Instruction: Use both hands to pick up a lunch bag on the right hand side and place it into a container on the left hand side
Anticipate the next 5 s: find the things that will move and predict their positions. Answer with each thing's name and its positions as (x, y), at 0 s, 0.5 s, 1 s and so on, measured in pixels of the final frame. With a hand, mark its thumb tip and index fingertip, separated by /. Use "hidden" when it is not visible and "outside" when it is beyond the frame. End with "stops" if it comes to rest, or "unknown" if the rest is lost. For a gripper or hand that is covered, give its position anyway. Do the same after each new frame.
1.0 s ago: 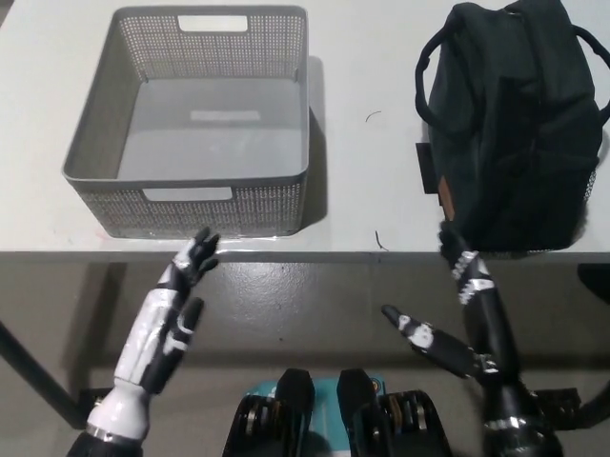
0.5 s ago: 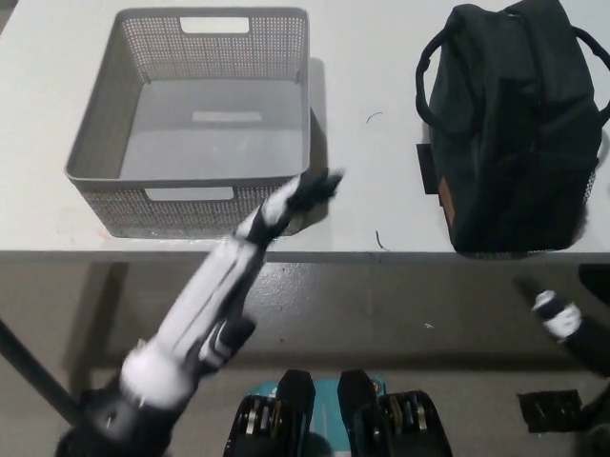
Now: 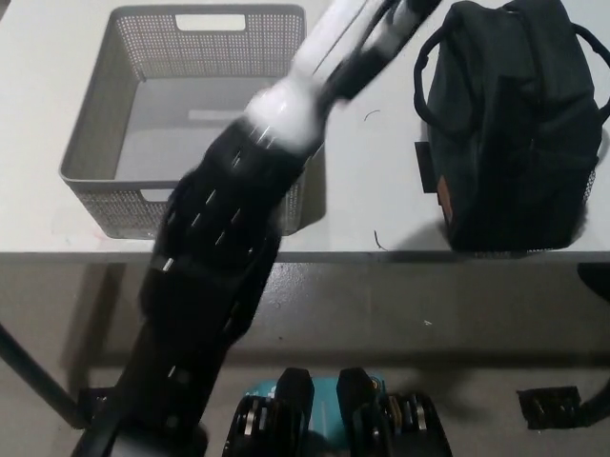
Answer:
black lunch bag: (515, 124) (515, 124) (515, 124) (515, 124) (515, 124) (515, 124) (501, 121) (454, 114) (462, 85) (490, 23) (405, 0)
left robot hand: outside outside outside outside outside (407, 67)/(423, 37) (412, 110)/(424, 91) (397, 102)/(407, 83) (408, 62)/(417, 48) (429, 0)/(440, 0) outside
right robot hand: outside outside outside outside (599, 25)/(608, 0) (597, 81)/(595, 44) (568, 129)/(578, 88) (509, 123)/(516, 84) (522, 95)/(530, 58) (564, 24)/(581, 0) outside

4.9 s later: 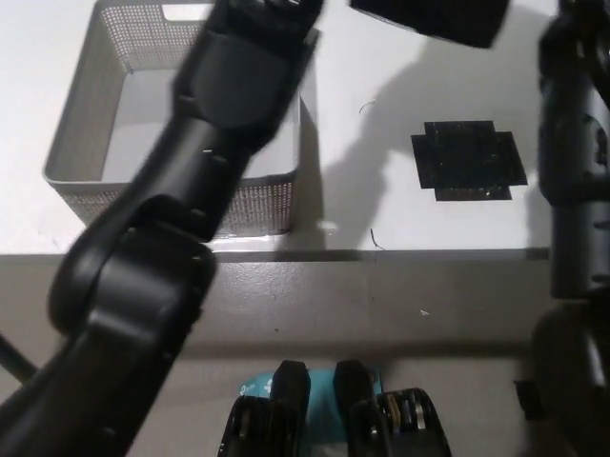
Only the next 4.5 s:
black lunch bag: (438, 0) (272, 0) (165, 17) (146, 51) (169, 69) (185, 81) (190, 83) stops
left robot hand: outside outside outside outside outside outside (30, 178)/(54, 93) (96, 319)/(129, 231) (128, 337)/(155, 272) (126, 343)/(154, 276)
right robot hand: outside outside outside outside outside (427, 29)/(484, 0) (409, 163)/(473, 83) (425, 309)/(485, 231) (428, 326)/(492, 266) (429, 326)/(495, 264)

